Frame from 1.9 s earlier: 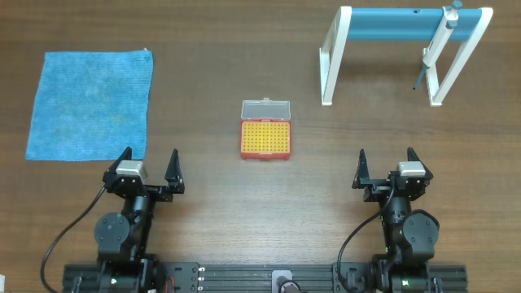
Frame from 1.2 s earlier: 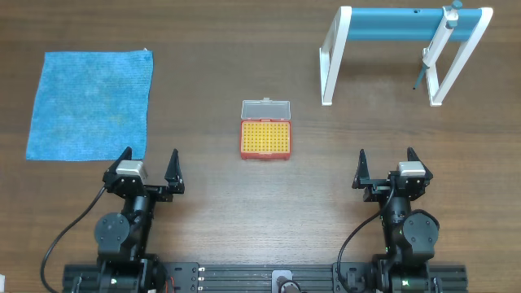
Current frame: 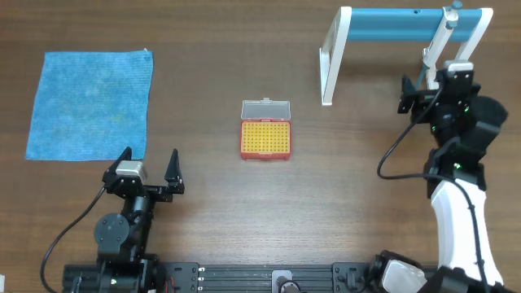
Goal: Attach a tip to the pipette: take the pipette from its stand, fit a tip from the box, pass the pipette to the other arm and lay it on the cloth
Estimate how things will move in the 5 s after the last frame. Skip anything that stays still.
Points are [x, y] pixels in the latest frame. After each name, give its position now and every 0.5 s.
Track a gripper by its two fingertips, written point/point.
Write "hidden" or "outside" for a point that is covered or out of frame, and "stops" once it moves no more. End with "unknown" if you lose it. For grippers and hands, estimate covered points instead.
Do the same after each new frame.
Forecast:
white and blue pipette: [440, 41] [440, 41] [440, 41] [438, 41] [436, 40] [438, 38] [441, 33] [345, 69] [261, 99] stops
robot's right gripper: [406, 73]/[451, 71] [410, 53]/[452, 49] [413, 50]/[449, 46] [423, 48]/[440, 47] [428, 48]/[434, 47] [430, 47]/[435, 47] [428, 29]/[432, 28] [286, 89]/[288, 86] [258, 112]/[259, 110] [260, 110]/[261, 108] [261, 109]/[262, 107]

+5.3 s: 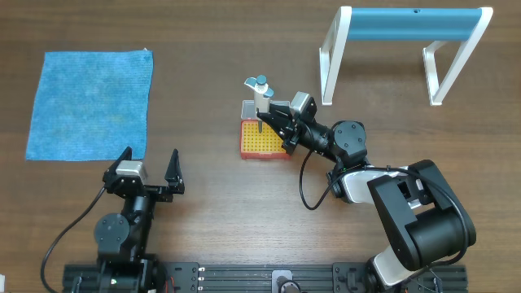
white and blue pipette: [260, 100] [260, 102] [259, 103] [258, 106] [256, 97] [249, 72] [241, 98] [235, 107] [234, 107] [233, 105] [232, 103]
yellow pipette tip: [260, 136] [260, 136] [260, 136] [259, 135] [258, 127] [254, 111] [249, 134] [244, 146] [243, 146] [238, 141] [233, 142]
robot's left gripper: [131, 144]/[174, 147] [131, 144]/[174, 147] [131, 144]/[174, 147] [131, 144]/[174, 147] [131, 144]/[174, 147] [131, 144]/[174, 147] [145, 143]/[185, 151] [178, 146]/[208, 171] [189, 56]/[194, 106] [222, 68]/[217, 122] [247, 91]/[245, 101]
robot's right gripper: [261, 109]/[262, 108] [260, 111]/[261, 109] [260, 112]/[261, 111] [259, 115]/[260, 114] [256, 105]/[257, 104] [251, 79]/[252, 78] [243, 111]/[243, 109] [240, 117]/[241, 116] [238, 121]/[238, 118] [234, 114]/[234, 112] [233, 116]/[233, 114]

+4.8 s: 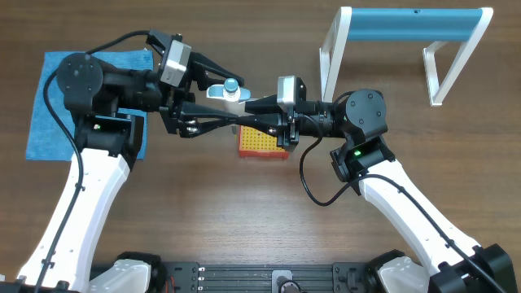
white and blue pipette: [232, 104] [224, 98] [177, 82] [124, 96] [115, 89] [118, 91] [123, 95] [118, 98] stops
yellow pipette tip: [235, 137] [225, 147] [189, 149] [132, 168] [114, 155] [117, 153] [122, 154] [114, 155] stops
robot's left gripper: [244, 80]/[238, 115] [247, 87]/[246, 97] [183, 46]/[185, 49] [106, 59]/[113, 58] [111, 63]/[118, 63] [120, 64]/[126, 64] [122, 73]/[135, 72] [64, 17]/[107, 16] outside [82, 113]/[143, 124] [131, 142]/[174, 145]
robot's right gripper: [234, 114]/[234, 112] [232, 135]/[235, 93] [271, 94]/[290, 72] [366, 122]/[414, 119] [410, 191]/[462, 194] [355, 151]/[396, 154] stops

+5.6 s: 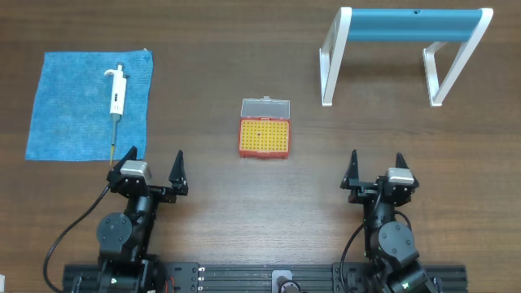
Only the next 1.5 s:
robot's right gripper: [357, 151]/[397, 155] [382, 147]/[422, 153] [380, 148]/[421, 152] unknown

